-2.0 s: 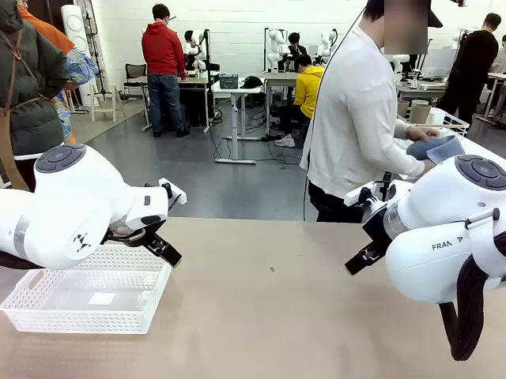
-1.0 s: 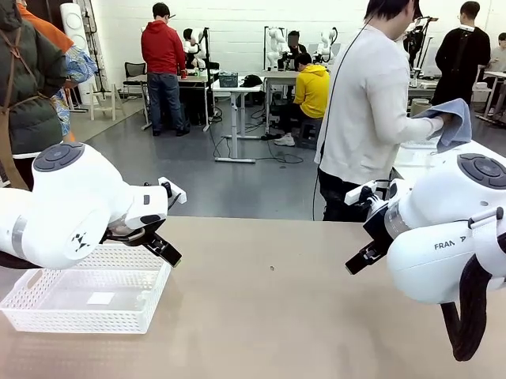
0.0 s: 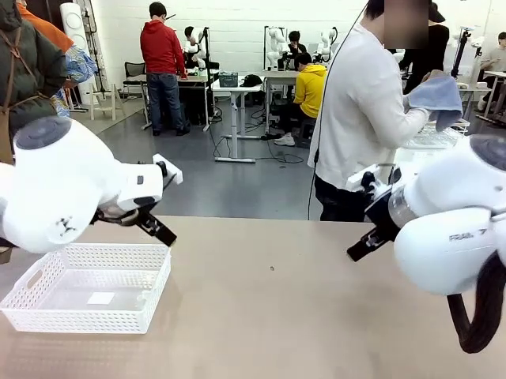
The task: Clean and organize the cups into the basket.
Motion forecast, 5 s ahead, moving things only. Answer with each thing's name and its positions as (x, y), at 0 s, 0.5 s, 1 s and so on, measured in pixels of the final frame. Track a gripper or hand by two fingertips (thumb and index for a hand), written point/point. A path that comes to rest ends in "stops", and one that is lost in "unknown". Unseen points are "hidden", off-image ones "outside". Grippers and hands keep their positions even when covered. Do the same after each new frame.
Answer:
brown cup: (431, 89) hidden hidden hidden (437, 102) (436, 104) (435, 106) (435, 107) (446, 105) (440, 109) (436, 123)
blue towel: (436, 100) (436, 106) (443, 109) (447, 117) (448, 107) (446, 110) (445, 113) (446, 103) (441, 110) (448, 146) (451, 165)
hand on the left: (423, 83)/(432, 74) outside outside outside (435, 93)/(451, 92) (433, 97)/(446, 96) (432, 102)/(441, 99) outside outside (427, 113)/(436, 103) (424, 122)/(431, 117)
hand on the right: (431, 107)/(439, 104) outside outside (436, 115)/(444, 114) (444, 104)/(451, 105) (443, 107)/(451, 107) (442, 110)/(450, 109) (440, 111)/(448, 107) (428, 113)/(436, 110) (451, 139)/(454, 146) (446, 137)/(445, 147)
robot's left gripper: (171, 246)/(146, 227) (162, 220)/(135, 190) (154, 221)/(125, 191) (164, 208)/(139, 193) (98, 179)/(110, 189) (49, 187)/(55, 225) (17, 171)/(6, 216) outside stops
robot's right gripper: (377, 240)/(349, 258) (420, 185)/(387, 212) (435, 178)/(399, 208) (423, 188)/(393, 201) (463, 199)/(474, 182) outside outside outside stops

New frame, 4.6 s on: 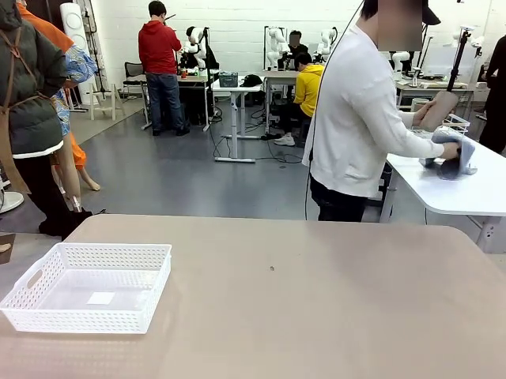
brown cup: (438, 111) (436, 126) (439, 194) (416, 250) (411, 261) stops
blue towel: (451, 155) (451, 168) (451, 168) (451, 168) (451, 168) (447, 166) (440, 152) (430, 145) (425, 147) (434, 148) (440, 142)
hand on the left: (427, 113)/(436, 103) (424, 125)/(430, 120) (435, 151)/(448, 147) (429, 150)/(443, 148) (423, 153)/(432, 150) outside (410, 112)/(417, 109) (412, 117)/(421, 115) (415, 121)/(424, 119) (420, 113)/(427, 108) (423, 108)/(432, 97)
hand on the right: (457, 146)/(459, 155) (444, 134)/(441, 144) (437, 199)/(434, 215) (402, 242)/(402, 267) (436, 211)/(429, 222) (452, 179)/(449, 189) (452, 149)/(456, 156) (436, 144)/(442, 147) (424, 146)/(430, 148) (428, 139)/(435, 142) (431, 131)/(439, 134)
robot's left gripper: outside outside outside outside outside outside outside outside outside (4, 174)/outside (59, 200)/(17, 210)
robot's right gripper: outside outside outside outside outside outside outside outside outside outside (504, 238)/outside

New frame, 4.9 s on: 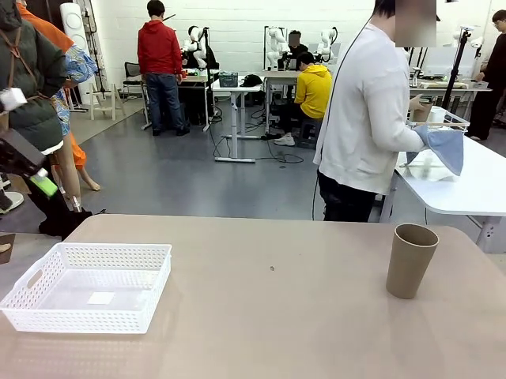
brown cup: (421, 115) (432, 105) (423, 111) (418, 115) (415, 117) (412, 120) (417, 122) (418, 121) (435, 111) (442, 109) (441, 111)
blue towel: (439, 148) (443, 125) (435, 125) (426, 129) (419, 135) (416, 141) (419, 148) (423, 143) (437, 131) (438, 127) (435, 125)
hand on the left: (422, 109)/(429, 101) (426, 105)/(440, 87) (423, 107)/(433, 99) (420, 108)/(428, 106) (415, 112)/(424, 110) (412, 116)/(421, 113) (418, 118)/(429, 117) (416, 116)/(426, 113) (425, 105)/(435, 99) (429, 104)/(440, 97) (430, 106)/(440, 100)
hand on the right: (430, 133)/(438, 137) (432, 123)/(441, 122) (431, 117)/(435, 120) (427, 115)/(430, 119) (423, 116)/(427, 120) (419, 120)/(425, 123) (424, 126)/(429, 130) (428, 120)/(432, 124) (433, 116)/(440, 122) (435, 118)/(443, 124) (434, 120)/(442, 125)
robot's left gripper: (50, 193)/(11, 207) (61, 225)/(16, 223) stops
robot's right gripper: outside outside outside (475, 284)/(495, 313) (466, 300)/(495, 329) (466, 276)/(487, 304) (461, 279)/(486, 309) (435, 270)/(455, 298) (421, 267)/(439, 291) (405, 267)/(422, 289) (401, 266)/(418, 287)

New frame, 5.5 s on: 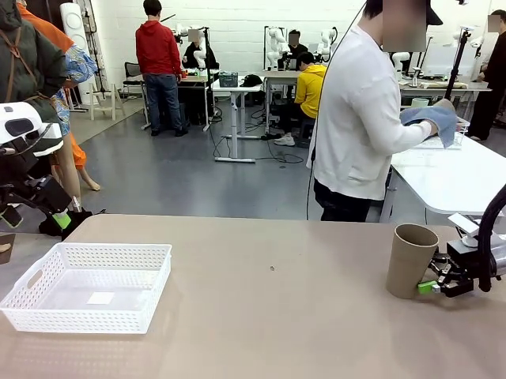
brown cup: (440, 113) (443, 113) (445, 114) hidden hidden hidden hidden hidden hidden (413, 97) (435, 97)
blue towel: (433, 124) (442, 131) (441, 133) (443, 119) (425, 134) (420, 139) (423, 137) (431, 138) (434, 137) (441, 126) (436, 121)
hand on the left: (431, 108)/(440, 103) (434, 107)/(444, 100) (436, 107)/(448, 101) (420, 105)/(429, 100) (419, 105)/(428, 102) (423, 108)/(432, 107) (424, 108)/(432, 107) (429, 111)/(441, 109) (426, 111)/(439, 109) (423, 103)/(437, 99) outside
hand on the right: (433, 122)/(440, 126) (445, 120)/(450, 126) (453, 118)/(452, 126) (448, 106)/(454, 110) (428, 112)/(434, 115) (424, 116)/(430, 119) (427, 115)/(432, 118) (434, 118)/(440, 121) (434, 116)/(440, 119) (436, 107)/(442, 111) (430, 108)/(437, 112)
robot's left gripper: (64, 225)/(20, 223) (45, 210)/(4, 208) (24, 233)/outside (26, 250)/outside (25, 270)/outside (25, 270)/outside (31, 277)/outside (37, 284)/outside (38, 294)/(5, 291) (33, 297)/(12, 295) (25, 298)/(19, 297)
robot's right gripper: (400, 266)/(417, 287) (388, 268)/(406, 289) (383, 267)/(401, 287) (382, 267)/(400, 287) (382, 268)/(400, 287) (382, 268)/(400, 287) (382, 268)/(400, 287) (382, 268)/(400, 287) (382, 268)/(400, 287) (384, 272)/(395, 284) (383, 273)/(394, 285)

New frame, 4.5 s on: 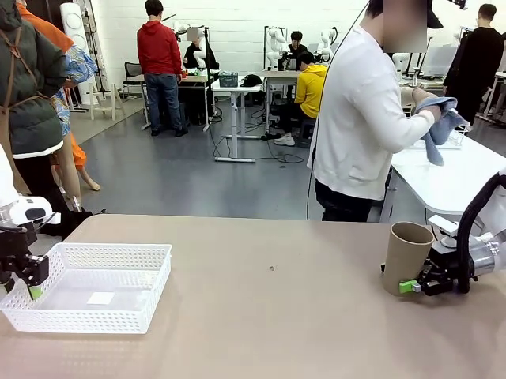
brown cup: (407, 259) (407, 259) (406, 259) (406, 257) (401, 217) (400, 186) (405, 164) (411, 148) (427, 135) (402, 147) (301, 188)
brown cup: (413, 97) (435, 97) (445, 100) (435, 109) hidden hidden hidden (440, 107) hidden hidden hidden
blue towel: (441, 126) (436, 121) (435, 120) (441, 124) (431, 132) (433, 131) (440, 128) (447, 124) (452, 128) (443, 126) hidden
white plastic basket: (92, 289) (90, 289) (89, 289) (89, 290) (128, 285) (170, 280) (210, 279) (247, 287) (261, 291) stops
hand on the left: (423, 103)/(437, 99) outside outside (420, 111)/(429, 106) (422, 108)/(430, 105) (421, 107)/(430, 105) (422, 107)/(431, 105) outside outside outside outside
hand on the right: (436, 107)/(442, 111) (430, 108)/(437, 112) (432, 111)/(440, 114) (445, 115)/(454, 119) (433, 114)/(440, 118) (429, 115)/(435, 118) (432, 116)/(439, 120) outside outside outside outside
robot's left gripper: (33, 297)/(12, 295) (25, 298)/(19, 297) (23, 297)/(21, 297) (23, 298)/(21, 298) (53, 288)/(50, 288) (108, 284)/(105, 284) (147, 290)/(145, 290) (180, 297)/(178, 297) (198, 301)/(196, 301) stops
robot's right gripper: (384, 272)/(395, 284) (383, 273)/(394, 285) (385, 276)/(390, 282) (382, 270)/(397, 285) (376, 237)/(388, 250) (376, 198)/(386, 211) (377, 181)/(386, 195) (381, 166)/(388, 179) (394, 154)/(402, 167) (391, 157)/(399, 171) (298, 212)/(308, 235)

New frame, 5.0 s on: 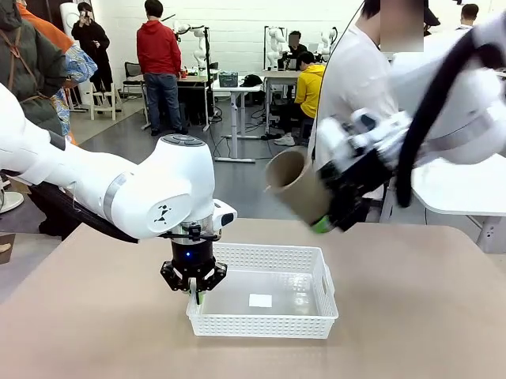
brown cup: (301, 188) (287, 249) (284, 261) (286, 274) (288, 290) (288, 295) (287, 299) stops
brown cup: hidden hidden hidden hidden (442, 114) (443, 114) (444, 114) hidden (438, 109) (435, 116) (431, 122)
blue towel: hidden hidden hidden hidden (431, 123) (430, 123) (431, 117) (432, 116) (427, 131) (431, 141) (443, 159)
hand on the left: outside outside outside outside (430, 109)/(440, 102) (432, 110)/(442, 103) (434, 108)/(447, 103) outside (422, 111)/(433, 104) (418, 114)/(427, 110) (420, 119)/(426, 116)
hand on the right: outside outside outside outside (433, 124)/(440, 127) (432, 125)/(440, 128) outside (431, 111)/(439, 114) outside (431, 124)/(437, 128) (449, 148)/(448, 156)
robot's right gripper: (298, 212)/(308, 235) (295, 266)/(309, 289) (295, 266)/(310, 288) (300, 270)/(313, 292) (306, 292)/(314, 316) (304, 297)/(311, 319) (302, 297)/(308, 320) (301, 294)/(308, 320) (310, 245)/(317, 274) (393, 201)/(403, 231) (471, 227)/(490, 257)

